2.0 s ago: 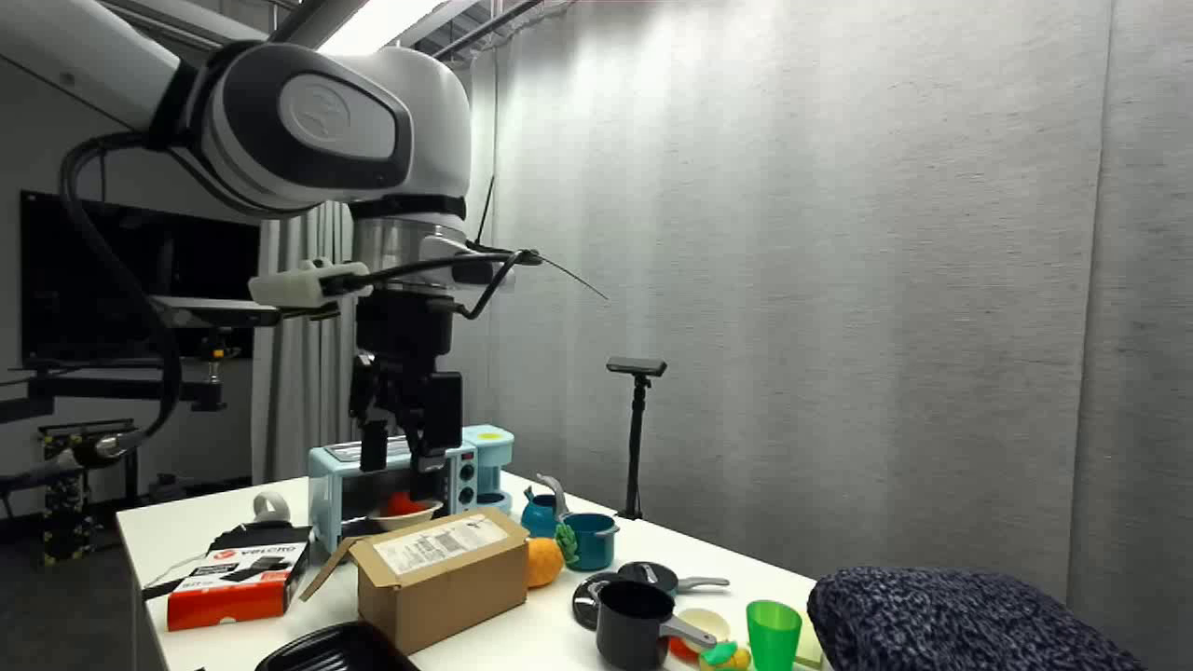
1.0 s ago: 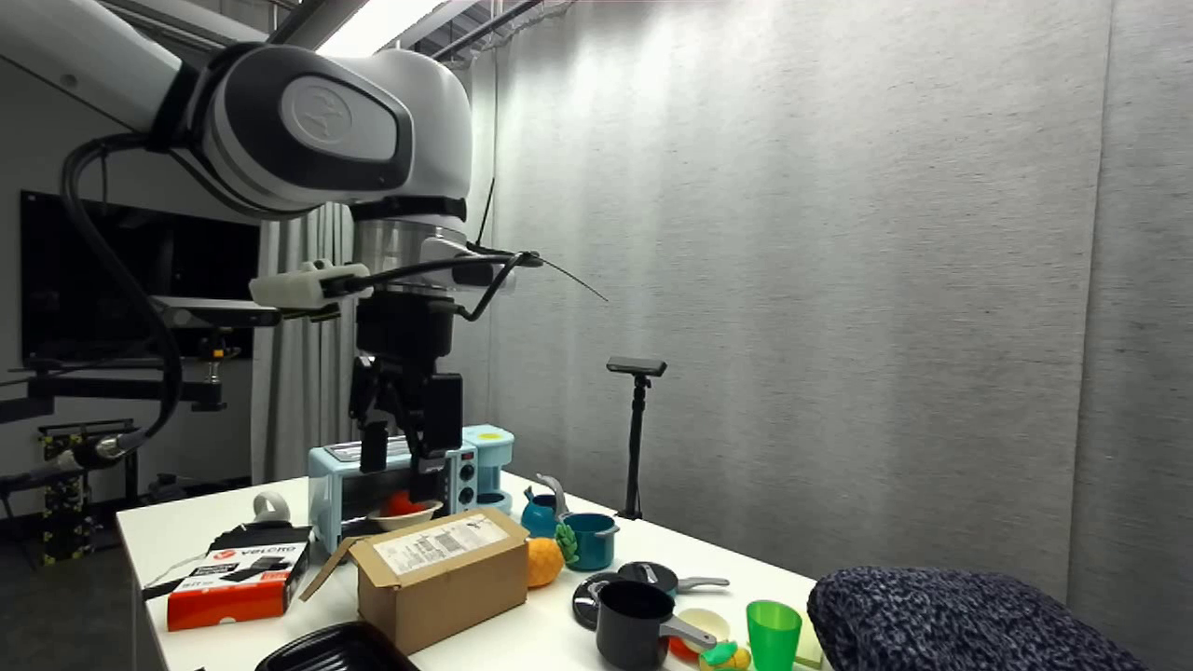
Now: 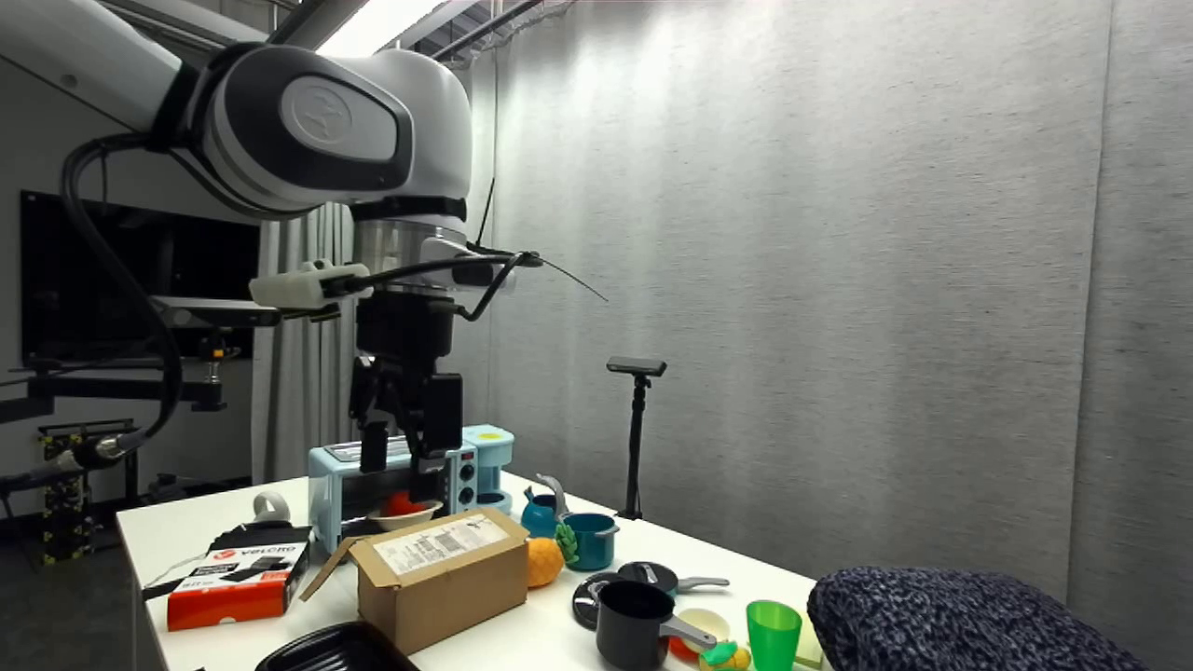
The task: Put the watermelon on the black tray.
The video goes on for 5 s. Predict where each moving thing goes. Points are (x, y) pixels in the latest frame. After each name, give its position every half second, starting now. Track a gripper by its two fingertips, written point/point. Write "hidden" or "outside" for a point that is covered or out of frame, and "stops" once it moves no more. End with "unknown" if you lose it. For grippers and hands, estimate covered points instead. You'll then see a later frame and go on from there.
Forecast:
gripper: (424, 498)/(378, 472) (425, 500)/(379, 474) (484, 506)/(441, 485) (502, 520)/(468, 503) (503, 520)/(469, 504) (537, 544)/(499, 526) (600, 588)/(560, 557) (597, 601)/(556, 570) (632, 628)/(591, 593) (718, 669)/(677, 628) outside/(708, 633)

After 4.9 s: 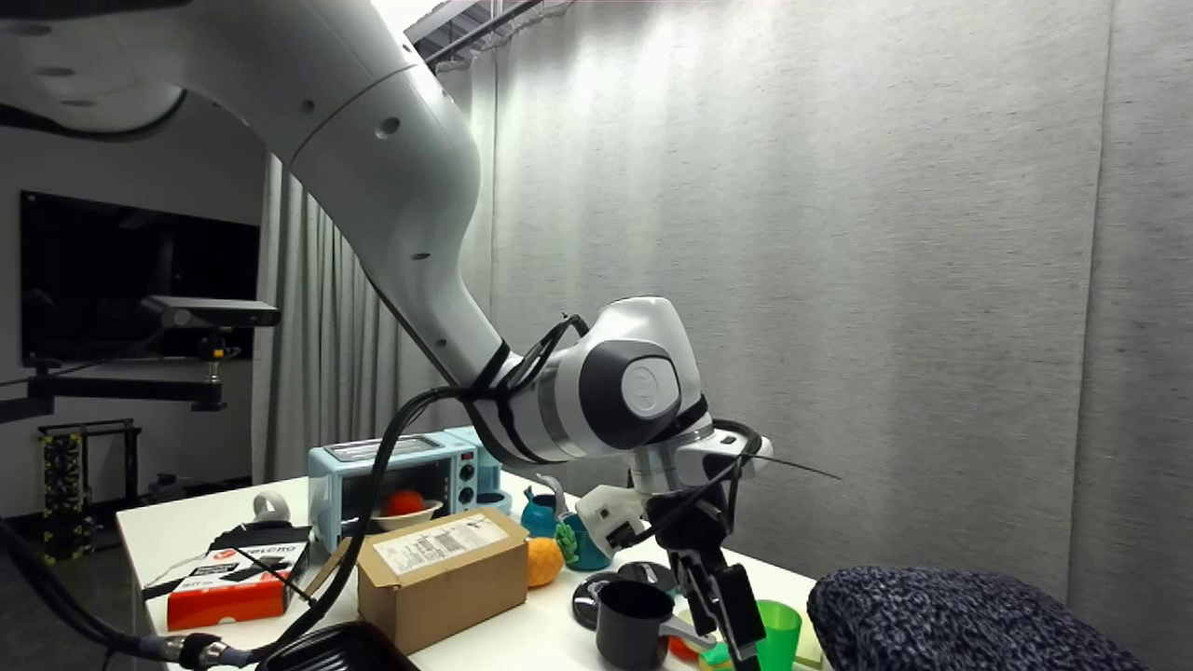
gripper: outside/(709, 633) outside/(717, 653) outside outside outside outside outside outside outside outside outside

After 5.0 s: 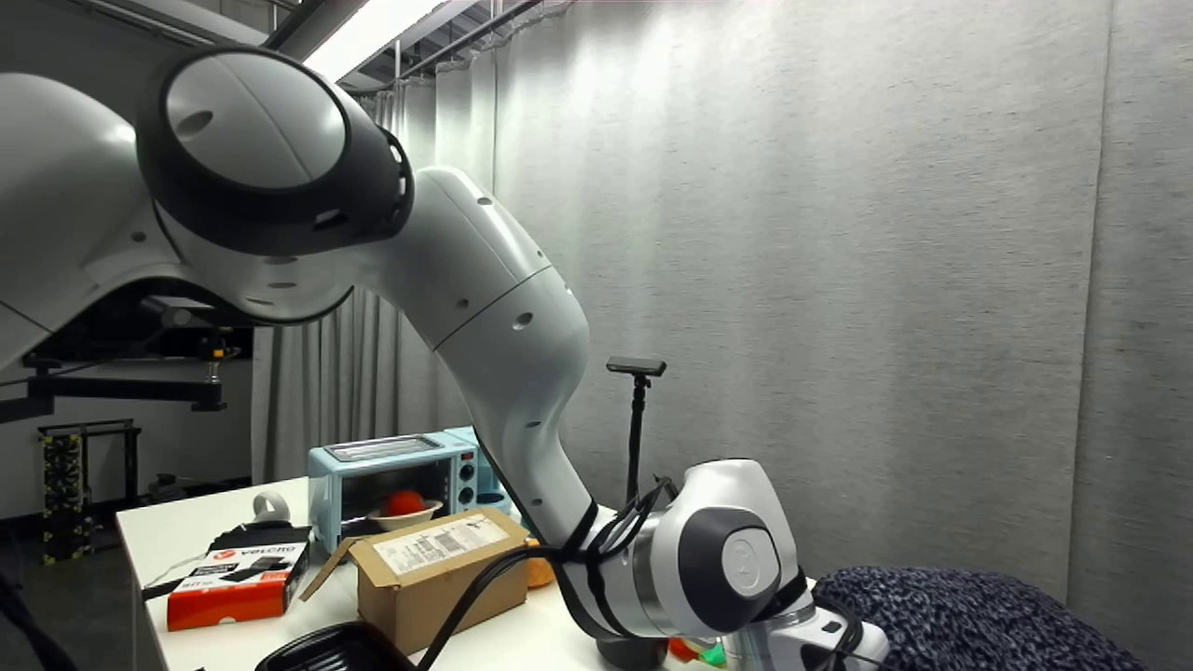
toy watermelon slice: hidden hidden hidden hidden hidden hidden hidden hidden (574, 630) (552, 628) (515, 625)
gripper: outside outside outside outside outside outside outside (631, 640)/(629, 639) (561, 618)/(559, 616) stops

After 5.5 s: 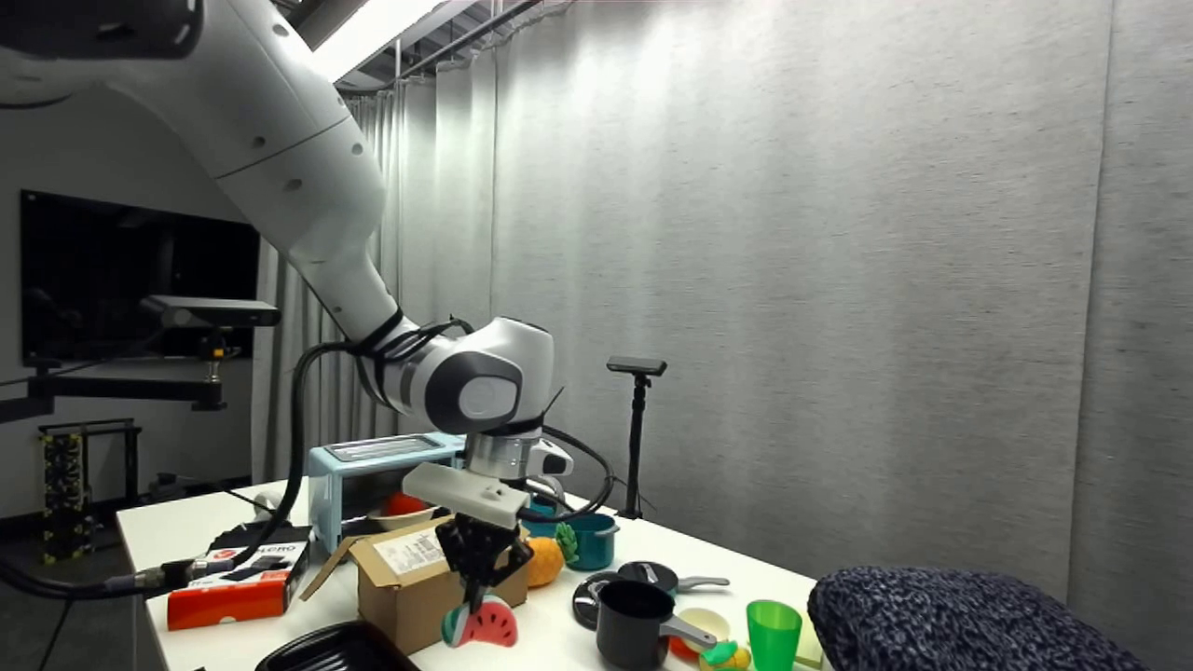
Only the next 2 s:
toy watermelon slice: (481, 623) (395, 634) (352, 646) (345, 655) (348, 665)
gripper: (476, 609)/(474, 608) (391, 619)/(388, 619) (350, 623)/(348, 623) (352, 649)/(335, 649) (422, 598)/(366, 601)

